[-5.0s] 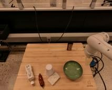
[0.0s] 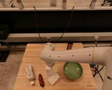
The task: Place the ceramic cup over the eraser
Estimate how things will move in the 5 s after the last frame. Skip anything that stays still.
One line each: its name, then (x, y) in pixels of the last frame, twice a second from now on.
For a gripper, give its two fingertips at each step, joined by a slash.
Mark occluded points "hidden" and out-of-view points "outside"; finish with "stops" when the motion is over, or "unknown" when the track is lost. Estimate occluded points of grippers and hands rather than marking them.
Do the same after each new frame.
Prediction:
white ceramic cup: (50, 70) (50, 70) (50, 70) (50, 70) (50, 70) (51, 71) (51, 70) (53, 68) (56, 68) (60, 68) (64, 68)
green bowl: (73, 70) (73, 70) (73, 70) (73, 70) (73, 70) (73, 70) (73, 70) (73, 70) (74, 70) (75, 70) (76, 71)
robot's right gripper: (56, 72)/(47, 63) (55, 73)/(47, 65) (56, 73)/(46, 65) (55, 73)/(46, 66) (55, 73)/(46, 67) (52, 70)/(48, 67) (52, 68)/(49, 66) (53, 66)/(52, 65) (58, 64)/(58, 64) (62, 65)/(61, 64) (67, 64)/(67, 64)

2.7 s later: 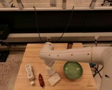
white ceramic cup: (51, 71) (52, 69) (54, 67) (58, 68) (61, 68) (67, 67) (74, 63) (76, 58) (77, 53) (79, 47) (75, 42)
green bowl: (73, 70) (73, 70) (73, 70) (74, 70) (76, 70) (78, 70) (80, 70) stops
robot's right gripper: (51, 69)/(49, 67) (51, 68)/(49, 67) (55, 65)/(54, 64) (60, 64)/(60, 64) (63, 65)/(63, 64) (71, 64)/(71, 63) (76, 61)/(76, 60) (78, 56)/(77, 55) (81, 50)/(81, 49) (80, 44)/(80, 44) (77, 39)/(77, 39)

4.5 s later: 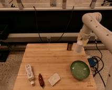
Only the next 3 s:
white ceramic cup: (79, 47) (75, 42) (71, 40) (71, 41) (70, 43) (70, 45) (69, 48)
robot's right gripper: (80, 44)/(80, 44) (77, 39)/(77, 39) (73, 38)/(73, 38) (71, 39)/(71, 38) (71, 40)/(71, 40) (71, 43)/(70, 42) (73, 48)/(67, 43)

